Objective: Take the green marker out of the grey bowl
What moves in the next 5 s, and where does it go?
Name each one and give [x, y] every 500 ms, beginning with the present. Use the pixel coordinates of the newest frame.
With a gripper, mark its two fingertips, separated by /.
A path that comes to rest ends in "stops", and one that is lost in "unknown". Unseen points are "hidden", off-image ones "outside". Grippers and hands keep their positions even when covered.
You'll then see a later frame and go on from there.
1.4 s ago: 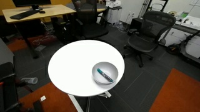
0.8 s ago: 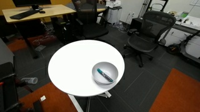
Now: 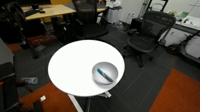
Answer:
gripper: [29, 47]/[28, 31] [46, 46]/[52, 32] [63, 51]/[72, 37] [75, 55]/[85, 43] [85, 59]/[94, 48] [91, 66]/[100, 55] [95, 69]/[103, 59] [100, 73]/[107, 63] [103, 76]/[110, 67] [104, 79]/[110, 70] [103, 80]/[110, 72]

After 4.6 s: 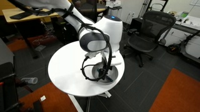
green marker: [105, 75] [105, 75] [105, 75] [105, 74] [105, 68] [99, 59] [92, 50] [81, 50] [74, 55] [71, 61] [70, 67]
gripper: [103, 79]/[110, 70] [103, 80]/[109, 72] [105, 79]/[107, 76] [106, 78]/[107, 76] [108, 72]/[110, 70] [107, 62]/[108, 60] [96, 52]/[97, 50] [83, 52]/[84, 50] [76, 57]/[76, 55] [73, 64]/[74, 62] [73, 68]/[74, 67]

